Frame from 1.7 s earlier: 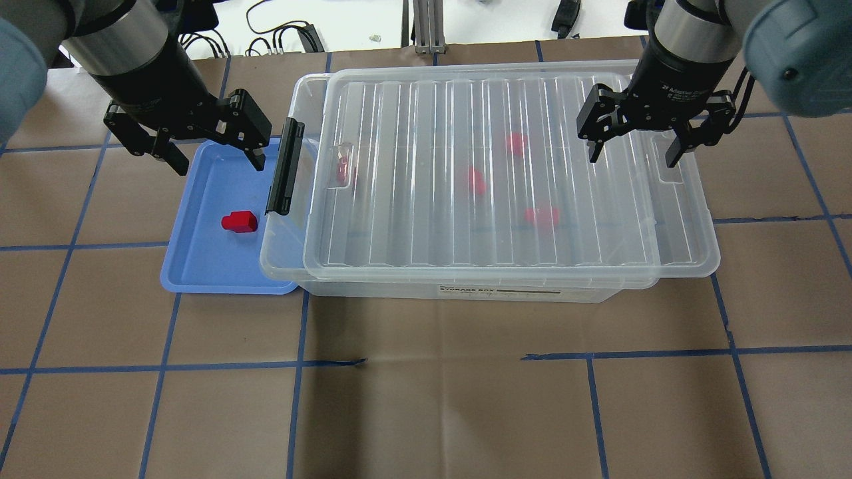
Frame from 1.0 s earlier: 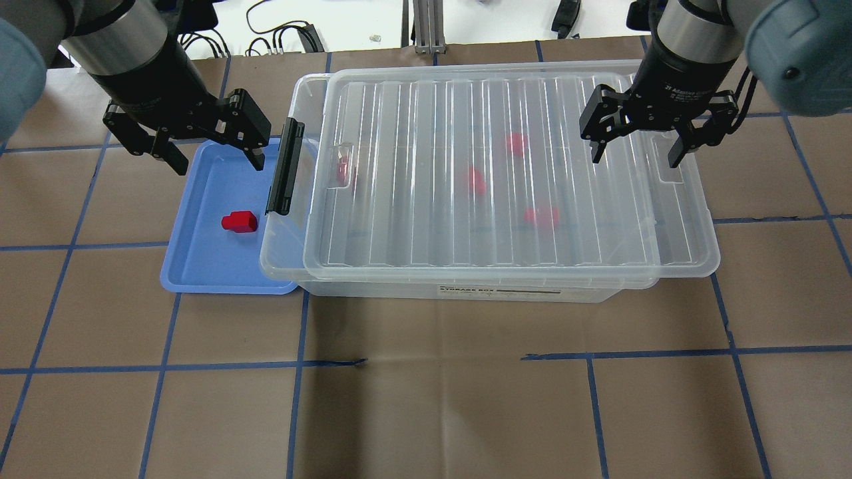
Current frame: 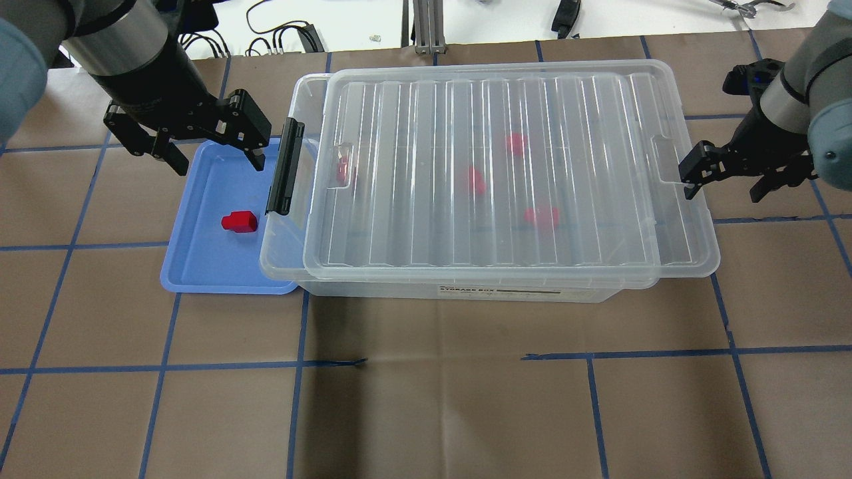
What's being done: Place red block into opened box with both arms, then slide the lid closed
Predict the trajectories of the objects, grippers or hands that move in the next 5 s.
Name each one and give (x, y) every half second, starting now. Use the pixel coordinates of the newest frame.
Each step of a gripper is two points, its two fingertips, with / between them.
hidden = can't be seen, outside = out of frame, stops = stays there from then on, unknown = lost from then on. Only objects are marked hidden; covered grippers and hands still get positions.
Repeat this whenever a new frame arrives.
clear plastic lid: (506, 172) (519, 172) (533, 172) (549, 172) (573, 172) (597, 173) (618, 173) stops
robot's left gripper: (190, 170)/(259, 165) (191, 170)/(261, 165) (191, 168)/(260, 163) (191, 168)/(260, 164) (191, 165)/(256, 171) (173, 155)/(217, 186) (157, 147)/(165, 197) (170, 150)/(156, 201) (180, 159)/(164, 204) (208, 176)/(197, 218) (230, 195)/(220, 235)
robot's right gripper: (688, 193)/(749, 197) (689, 199)/(749, 199) (703, 192)/(761, 185) (732, 192)/(788, 182) (761, 194)/(817, 181) (786, 190)/(843, 175) (816, 186)/outside (835, 134)/outside (730, 95)/(808, 92) (605, 108)/(679, 114) (590, 120)/(660, 125)

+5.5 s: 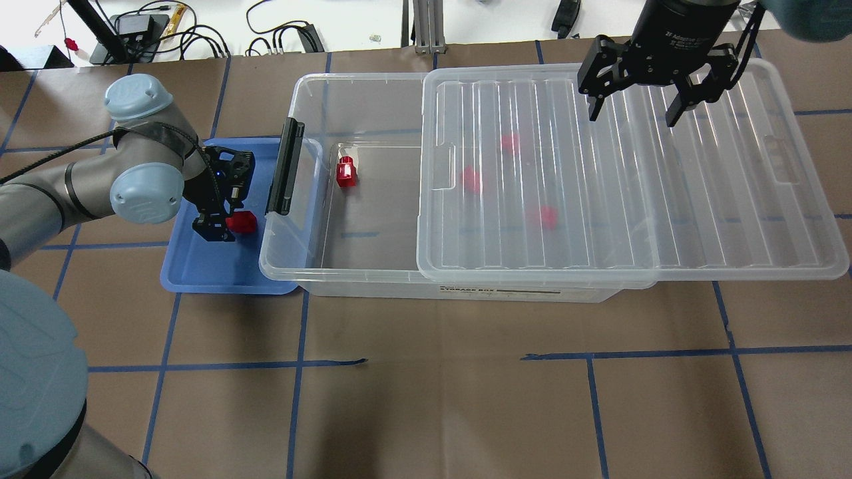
red block: (240, 222) (237, 217) (232, 209) (260, 199) (290, 189) (321, 185) (355, 208) (362, 224) stops
robot's left gripper: (237, 206)/(229, 240) (236, 216)/(233, 230) (230, 202)/(226, 216) (207, 180)/(203, 197) (253, 159)/(251, 178) (321, 175)/(319, 193) (352, 200)/(350, 216) (360, 214)/(358, 229) (359, 198)/(355, 228) (338, 162)/(334, 205) (300, 141)/(308, 190)
robot's right gripper: (594, 117)/(665, 123) (603, 118)/(676, 121) (601, 118)/(674, 121) (601, 118)/(673, 122) (601, 118)/(674, 121) (640, 110)/(712, 110) (763, 113)/(835, 110) (841, 143)/outside (843, 165)/outside (824, 181)/outside (800, 178)/outside

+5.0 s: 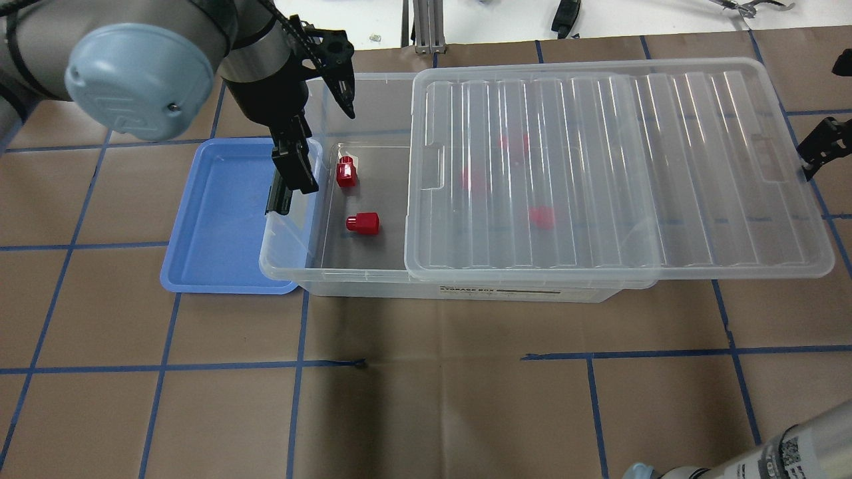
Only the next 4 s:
clear plastic lid: (606, 172) (559, 172) (521, 173) (487, 175) (469, 177) stops
robot's left gripper: (301, 141)/(309, 190) (236, 141)/(270, 185) (208, 156)/(269, 175) (202, 161)/(272, 157) (198, 157)/(269, 152) (193, 152)/(265, 147) (194, 152)/(265, 147) (200, 153)/(271, 147) (202, 152)/(273, 147)
robot's right gripper: (801, 179)/outside (759, 179)/(814, 179) (717, 180)/(771, 182) (681, 184)/(735, 187) (663, 181)/(719, 183) (695, 145)/(759, 144) (659, 120)/(733, 123) (609, 126)/(685, 132) (601, 137)/(678, 145)

